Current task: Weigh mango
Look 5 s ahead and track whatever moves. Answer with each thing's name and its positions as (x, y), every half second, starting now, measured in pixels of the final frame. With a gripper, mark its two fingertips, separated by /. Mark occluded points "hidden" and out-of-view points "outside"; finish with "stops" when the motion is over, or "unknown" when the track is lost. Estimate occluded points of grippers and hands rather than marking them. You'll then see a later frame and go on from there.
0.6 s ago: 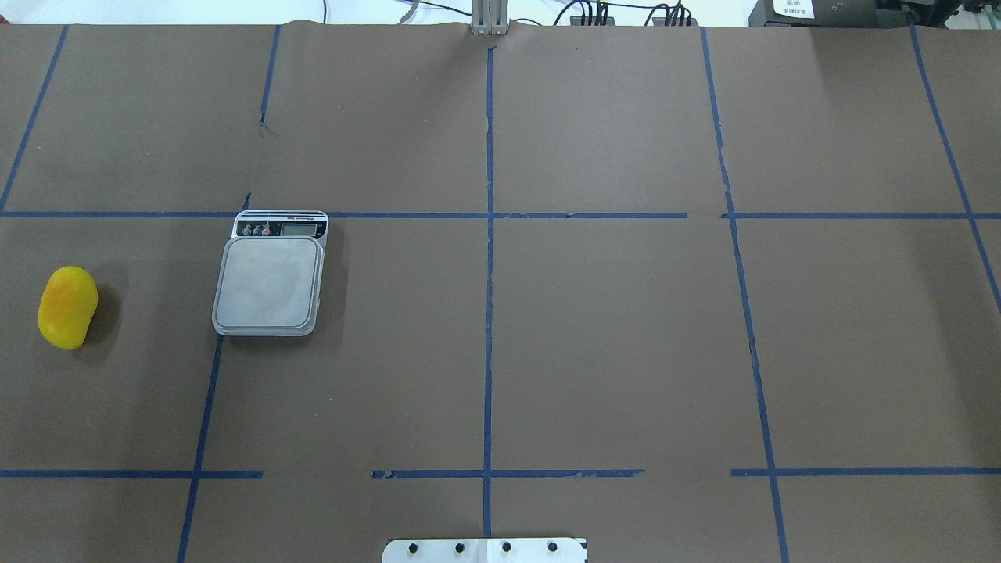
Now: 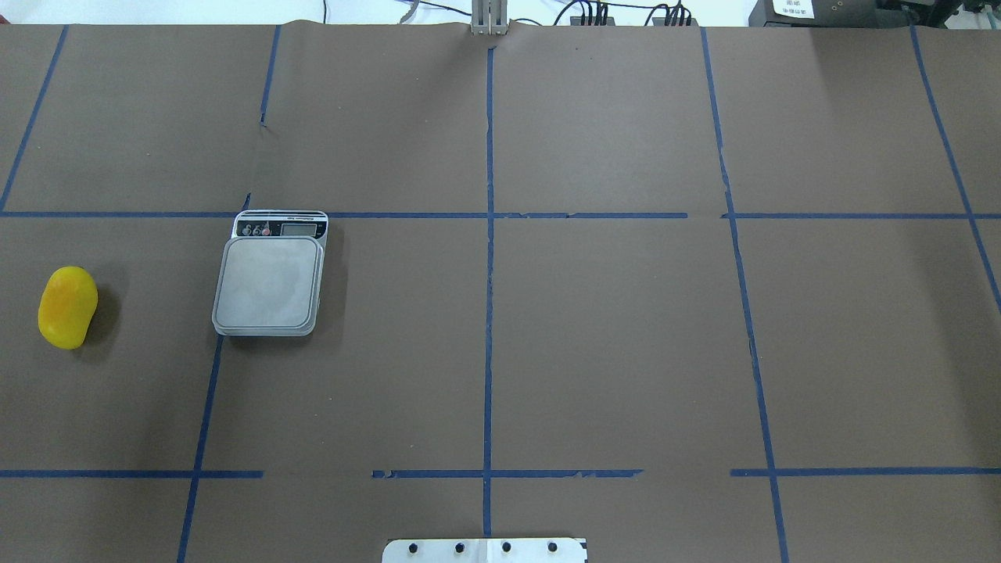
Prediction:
yellow mango: (67, 306) (67, 306) (67, 306) (67, 306) (69, 306) (85, 299) (140, 262) (194, 226) (256, 253) (264, 263) (264, 263)
robot's left gripper: outside outside outside/(37, 253) (24, 292)/(83, 293) (41, 312)/(99, 316) (55, 312)/(91, 315) (53, 270)/(94, 271) (169, 237)/(210, 234) (242, 264)/(279, 262) (248, 272)/(284, 271) (201, 229)/(261, 227)

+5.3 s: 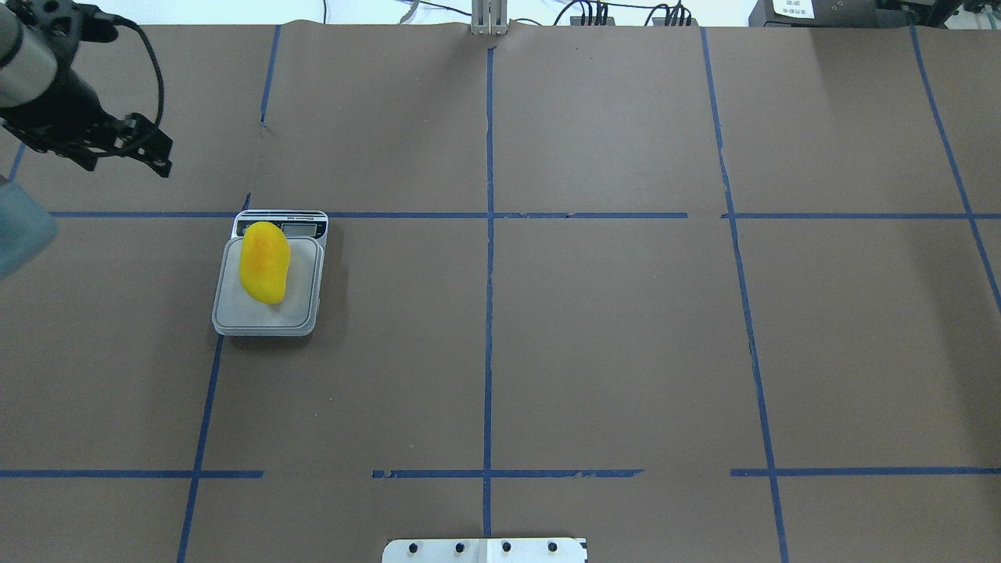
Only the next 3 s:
robot's left gripper: (96, 166)/(164, 174) outside outside outside outside outside outside

